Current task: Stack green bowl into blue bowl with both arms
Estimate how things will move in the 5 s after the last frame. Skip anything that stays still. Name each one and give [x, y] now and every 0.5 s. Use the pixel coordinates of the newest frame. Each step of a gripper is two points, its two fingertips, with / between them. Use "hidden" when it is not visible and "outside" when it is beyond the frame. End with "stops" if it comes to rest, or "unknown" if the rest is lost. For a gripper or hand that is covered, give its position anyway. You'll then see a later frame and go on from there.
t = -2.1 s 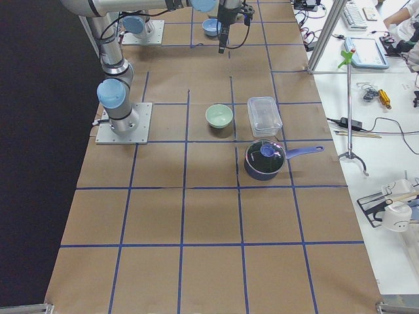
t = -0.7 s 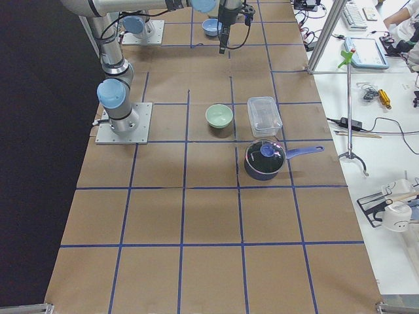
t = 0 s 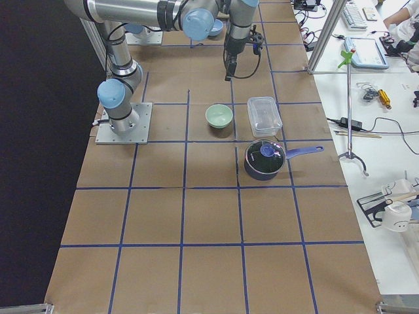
green bowl: [219, 116] [219, 116] [219, 116] [219, 116] [219, 116] [219, 116] [219, 116] [219, 116] [219, 116] [223, 104] [228, 92]
blue bowl: [212, 27] [212, 27] [212, 27] [212, 27] [212, 27] [212, 27] [217, 32] [223, 39] [228, 46] [230, 52] [231, 58]
left gripper: outside outside [214, 12]/[214, 9] [215, 25]/[215, 21] [214, 32]/[215, 28] [213, 33]/[214, 30] [217, 39]/[218, 36] [223, 46]/[224, 43] [228, 53]/[229, 50] outside outside
right gripper: [227, 80]/[228, 75] [223, 101]/[224, 95] [218, 121]/[220, 115] [219, 123]/[220, 117] [219, 125]/[220, 119] [219, 129]/[220, 123] [219, 129]/[220, 124] [220, 128]/[220, 124] [221, 127]/[221, 124] [225, 115]/[225, 112] [229, 103]/[229, 100]

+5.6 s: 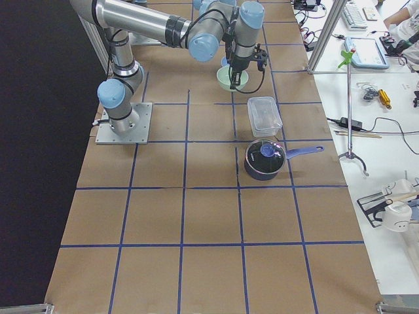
green bowl: [232, 78] [233, 67] [233, 58] [232, 50] [232, 46] [233, 52] [233, 58] [233, 60] [233, 61] stops
right gripper: [233, 89]/[234, 86] [233, 76]/[233, 73] [232, 66]/[232, 63] [230, 58]/[231, 56] [229, 53]/[230, 51] [230, 59]/[230, 57] [230, 64]/[230, 62] [229, 59]/[230, 56] [228, 55]/[229, 51] [227, 50]/[229, 46] [226, 52]/[227, 47]

